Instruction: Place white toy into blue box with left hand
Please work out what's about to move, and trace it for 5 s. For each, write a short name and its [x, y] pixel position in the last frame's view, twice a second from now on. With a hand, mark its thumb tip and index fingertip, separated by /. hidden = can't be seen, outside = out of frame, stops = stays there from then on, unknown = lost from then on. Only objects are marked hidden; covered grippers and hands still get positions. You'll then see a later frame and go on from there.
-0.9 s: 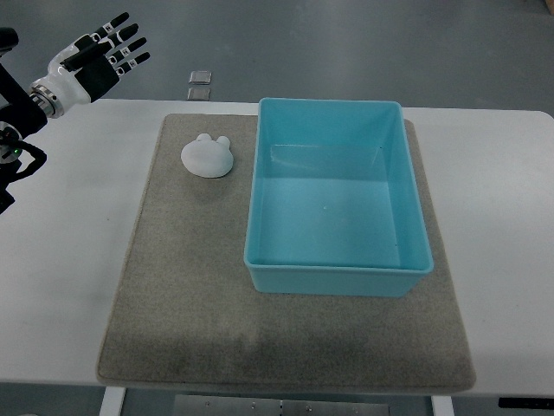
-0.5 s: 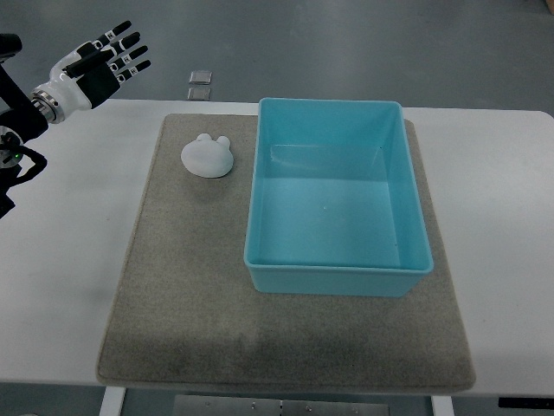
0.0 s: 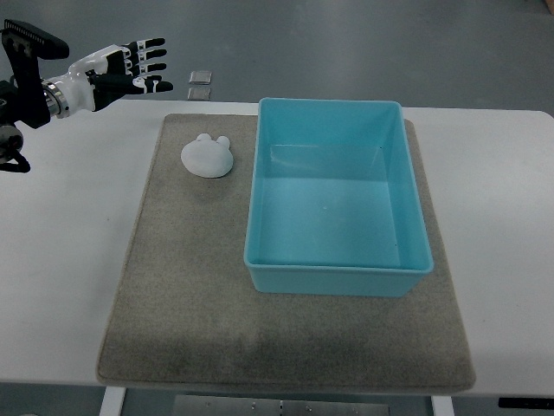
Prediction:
white plush toy: [207, 157] [207, 157] [207, 157] [203, 148] [196, 133] [189, 119] [231, 134] [274, 149] [317, 165] [320, 172] [307, 183]
black and white robot hand: [171, 87]/[164, 41] [171, 151]/[195, 83] [192, 172]/[219, 109] [199, 169]/[222, 114] [198, 151]/[210, 106] [197, 134]/[199, 97] [237, 150]/[246, 114] [277, 167]/[292, 131] [318, 184]/[339, 148] [306, 157]/[341, 100] [286, 98]/[304, 2]

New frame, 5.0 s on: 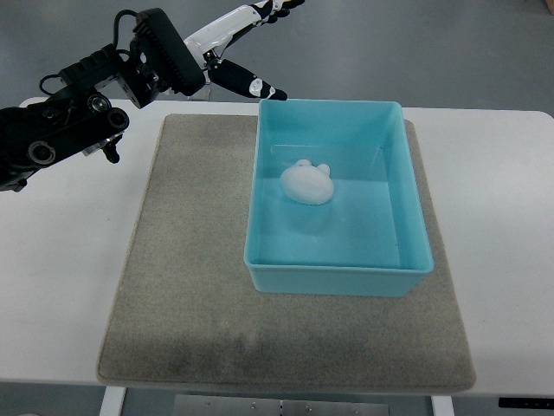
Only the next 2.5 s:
black and white robot hand: [286, 97]/[304, 1] [210, 57]/[211, 0] [145, 45]/[156, 15] [112, 68]/[151, 42] [105, 75]/[144, 49] [100, 75]/[139, 48]

